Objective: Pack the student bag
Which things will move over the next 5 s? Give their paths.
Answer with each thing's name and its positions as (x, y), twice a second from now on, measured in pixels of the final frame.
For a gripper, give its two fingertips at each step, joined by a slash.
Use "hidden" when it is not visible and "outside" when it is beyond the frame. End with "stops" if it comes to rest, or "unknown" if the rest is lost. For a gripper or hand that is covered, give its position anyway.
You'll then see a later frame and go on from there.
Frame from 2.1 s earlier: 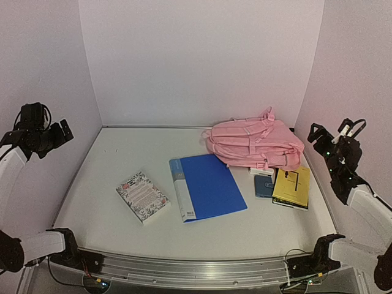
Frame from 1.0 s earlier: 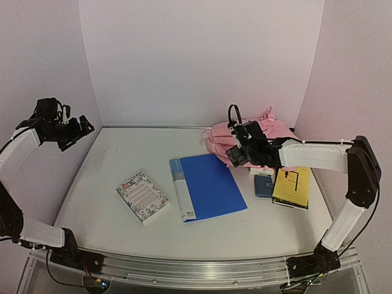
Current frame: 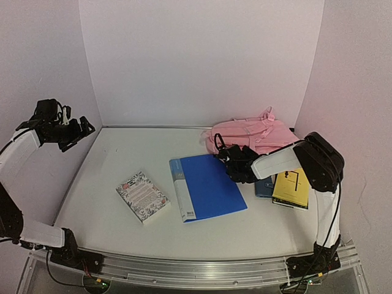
pink backpack: (254, 142) (255, 140) (238, 130) (212, 116) (187, 124) (194, 138) (197, 154) (200, 159) (200, 159) (199, 159) (193, 160)
left gripper: (95, 130)/(83, 137) (96, 131)/(83, 139) (97, 130)/(83, 140) (98, 128)/(83, 140) (105, 128)/(90, 140) (119, 134)/(105, 145) (126, 140)/(112, 152) (142, 150)/(130, 165) (161, 161)/(150, 176) (165, 165)/(158, 174) (158, 162)/(153, 167)
right gripper: (228, 164)/(236, 168) (228, 158)/(232, 161) (228, 133)/(231, 137) (227, 100)/(229, 104) (214, 102)/(215, 105) (223, 119)/(225, 124) (236, 137)/(239, 142) (245, 146)/(250, 151) (241, 158)/(247, 163) (241, 162)/(244, 166) (229, 170)/(231, 173)

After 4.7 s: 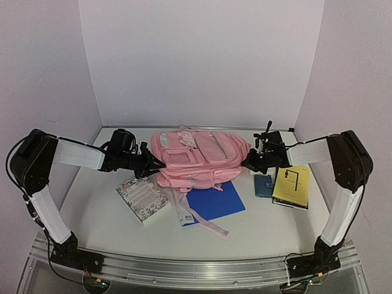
pink backpack: (199, 159) (189, 162) (179, 164) (172, 167) (176, 167) (178, 167) (178, 167) (177, 167) (175, 167) stops
left gripper: (166, 166)/(160, 171) (153, 160)/(149, 164) (141, 153)/(138, 157) (132, 149)/(130, 152) (132, 150)/(130, 153) (132, 150)/(130, 153) (132, 150)/(130, 153) (131, 150)/(129, 153) (128, 150)/(125, 152) (126, 148)/(120, 151) (124, 146)/(115, 150)
right gripper: (241, 163)/(244, 166) (220, 175)/(223, 178) (199, 186)/(202, 190) (187, 188)/(190, 194) (186, 181)/(191, 192) (163, 203)/(167, 210) (154, 204)/(155, 214) (155, 203)/(155, 218) (168, 202)/(168, 217) (179, 202)/(181, 213) (191, 201)/(194, 209)

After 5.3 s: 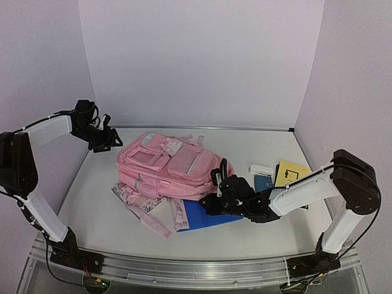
pink backpack: (171, 167) (171, 168) (171, 168) (172, 168) (172, 168) (172, 168) (164, 169) (157, 172) (160, 173) stops
left gripper: (123, 145)/(111, 149) (168, 162)/(154, 170) (197, 187)/(182, 194) (206, 187)/(194, 193) (204, 184)/(193, 192) (202, 182)/(192, 191) (185, 181)/(176, 192) (175, 180)/(166, 191) (196, 175)/(183, 183) (206, 180)/(197, 185) (210, 185)/(206, 189)
right gripper: (198, 201)/(202, 206) (197, 201)/(200, 204) (199, 201)/(201, 204) (200, 199)/(203, 202) (204, 194)/(206, 198) (207, 190)/(209, 193) (203, 185)/(204, 188) (200, 187)/(201, 189) (206, 189)/(207, 191) (208, 189)/(209, 192) (210, 189)/(211, 192)

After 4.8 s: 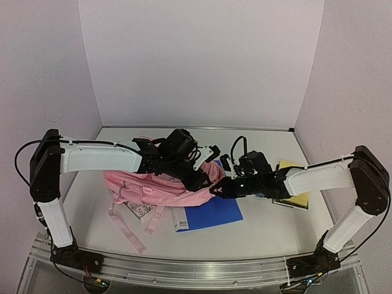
pink backpack: (162, 173) (162, 173) (160, 172) (158, 171) (156, 171) (152, 170) stops
left gripper: (211, 183)/(205, 187) (207, 184)/(203, 187) (202, 180)/(196, 183) (195, 178)/(189, 181) (185, 177)/(181, 181) (179, 175)/(176, 179) stops
right gripper: (209, 189)/(211, 192) (209, 188)/(210, 191) (206, 185)/(208, 187) (209, 180)/(210, 182) (214, 174)/(215, 177) (220, 170)/(221, 173) (211, 168)/(212, 171) (205, 167)/(205, 170) (203, 167)/(203, 169) (202, 164)/(203, 167) (201, 164)/(201, 166)

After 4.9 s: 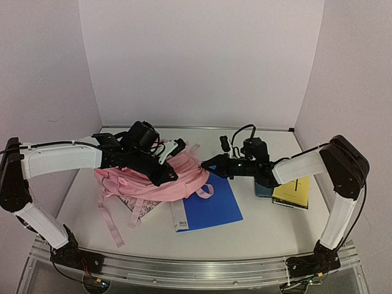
left gripper: (178, 177)/(175, 181) (178, 177)/(175, 181) (178, 177)/(175, 181) (179, 178)/(177, 182) (179, 178)/(176, 182) (180, 178)/(178, 181) (181, 177)/(179, 181) (182, 176)/(180, 180) (182, 184)/(180, 188) (182, 191)/(180, 194) (181, 187)/(179, 190)
right gripper: (201, 164)/(202, 167) (199, 162)/(200, 165) (198, 162)/(198, 164) (201, 167)/(201, 169) (195, 172)/(196, 175) (194, 174)/(195, 177) (193, 176)/(194, 180) (192, 179)/(194, 182) (195, 177)/(197, 181) (198, 176)/(200, 179) (200, 175)/(201, 178)

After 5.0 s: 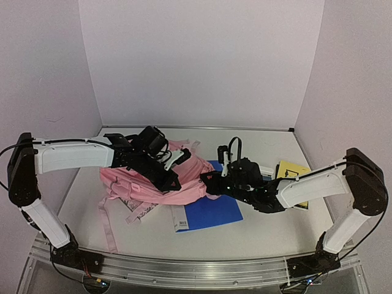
left gripper: (181, 187)/(179, 190) (180, 179)/(178, 183) (183, 177)/(181, 180) (185, 174)/(184, 177) (187, 170)/(185, 174) (190, 169)/(188, 172) (190, 166)/(189, 169) (189, 164)/(188, 167) (180, 170)/(178, 173) (172, 186)/(170, 189) (169, 193)/(167, 196)
right gripper: (200, 175)/(201, 178) (199, 175)/(200, 178) (190, 178)/(192, 181) (181, 183)/(182, 186) (168, 187)/(169, 191) (154, 191)/(154, 193) (141, 192)/(142, 195) (137, 199)/(144, 195) (163, 182)/(171, 184) (194, 164)/(201, 175) (198, 167)/(206, 177)

